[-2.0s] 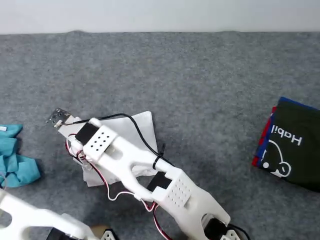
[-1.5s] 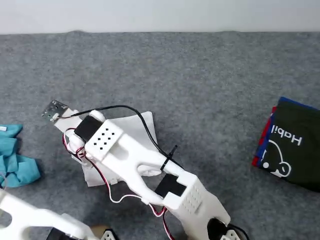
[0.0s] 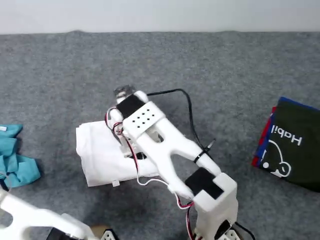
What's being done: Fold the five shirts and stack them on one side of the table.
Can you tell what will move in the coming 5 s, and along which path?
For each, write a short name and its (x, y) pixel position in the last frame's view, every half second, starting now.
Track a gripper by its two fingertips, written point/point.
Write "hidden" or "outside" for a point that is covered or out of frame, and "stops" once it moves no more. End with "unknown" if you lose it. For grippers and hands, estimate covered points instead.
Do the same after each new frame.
folded white shirt: (118, 149) (118, 149) (118, 149) (118, 149) (134, 155) (173, 144) (173, 134) (173, 134) (173, 134) (173, 136) (174, 137)
right gripper: (142, 157)/(163, 149) (139, 162)/(165, 154) (137, 166)/(166, 159) (137, 166)/(145, 164) (158, 169)/(165, 165) (214, 137)/(218, 130) (207, 122)/(214, 113) (199, 131)/(212, 121) (191, 140)/(210, 129) (190, 164)/(210, 151) (188, 171)/(207, 159)

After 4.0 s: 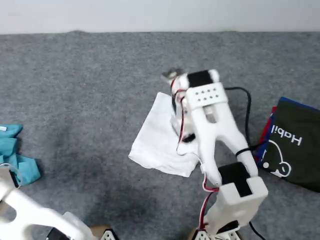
folded white shirt: (173, 134) (173, 136) (174, 137) (174, 137) (174, 137) (174, 137) (174, 137) (178, 135) (195, 136) (231, 129) (267, 125)
right gripper: (191, 140)/(210, 129) (190, 164)/(210, 151) (188, 171)/(207, 159) (184, 148)/(202, 140) (176, 131)/(197, 132) (176, 130)/(203, 137) (177, 132)/(205, 141) (182, 129)/(192, 131) (197, 124)/(205, 124) (233, 111)/(240, 110) (272, 105)/(280, 105)

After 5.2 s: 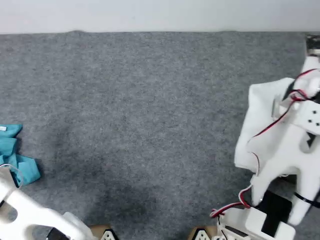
folded white shirt: (278, 127) (290, 128) (295, 135) (297, 141) (298, 141) (298, 141) (299, 141) (300, 141) (298, 141) stops
right gripper: (285, 106)/(293, 107) (300, 110)/(308, 113) (308, 122)/(315, 125) (313, 128)/(318, 134) (311, 126)/(317, 135) (308, 129)/(316, 137) (314, 131)/(319, 138) outside (286, 113)/(294, 116) (279, 111)/(288, 114) (294, 105)/(302, 108)

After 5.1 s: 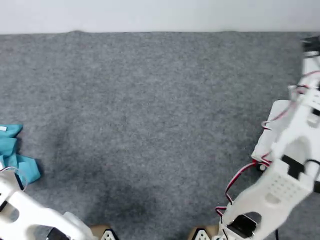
teal shirt: (8, 157) (8, 157) (8, 157) (8, 157) (8, 157) (8, 157) (8, 157) (8, 157) (8, 157) (8, 157) (9, 151)
left gripper: (13, 185)/(3, 181) (14, 186)/(5, 181) (14, 186)/(5, 181) (14, 186)/(5, 181) (14, 186)/(5, 181) (14, 186)/(5, 181) (14, 185)/(5, 180) (21, 179)/(6, 172) (34, 175)/(9, 162) (44, 172)/(15, 157) (44, 153)/(23, 143)
right gripper: (298, 104)/(306, 106) outside outside outside outside (285, 144)/(293, 148) (277, 144)/(285, 147) (273, 148)/(281, 151) (272, 159)/(280, 161) (271, 168)/(280, 171) (268, 172)/(276, 175)

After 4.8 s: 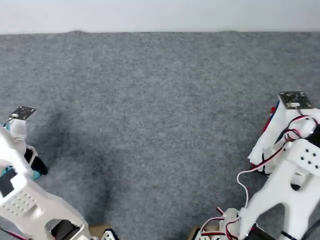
teal shirt: (8, 157) (11, 142) (96, 106) (128, 128) (125, 151) stops
left gripper: (46, 172)/(18, 157) (41, 125)/(30, 120) (114, 61)/(105, 59) (98, 70)/(90, 68) (69, 119)/(40, 113) (61, 125)/(35, 124) (48, 134)/(25, 133) (36, 142)/(16, 142) (29, 146)/(10, 147) (28, 146)/(10, 146) (31, 148)/(12, 148)
right gripper: (267, 172)/(276, 175) (268, 173)/(277, 176) (269, 173)/(277, 176) (262, 168)/(271, 169) (238, 161)/(246, 157) (209, 161)/(222, 152) (193, 164)/(207, 151) (178, 166)/(193, 150) (169, 163)/(185, 147) (170, 154)/(185, 140) (172, 156)/(181, 148)

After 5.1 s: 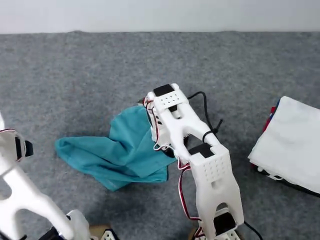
teal shirt: (125, 151) (126, 148) (149, 137) (155, 134) (155, 134) (155, 134) (155, 134) (155, 134) (155, 134) (154, 132) (154, 130)
left gripper: (32, 149)/(13, 149) (41, 143)/(18, 143) (105, 149)/(82, 137) (120, 154)/(98, 141) (118, 158)/(98, 145) (117, 162)/(99, 150) (115, 164)/(99, 151) (117, 162)/(103, 151) (117, 158)/(108, 152) (113, 148)/(107, 145) (107, 137)/(102, 134)
right gripper: (172, 157)/(179, 151) (178, 121)/(186, 116) (213, 86)/(220, 83) (223, 82)/(231, 79) (223, 82)/(230, 79) (222, 82)/(229, 79) (222, 82)/(229, 79) (222, 82)/(229, 79) (220, 82)/(228, 79) (219, 80)/(227, 77) (220, 79)/(227, 76)

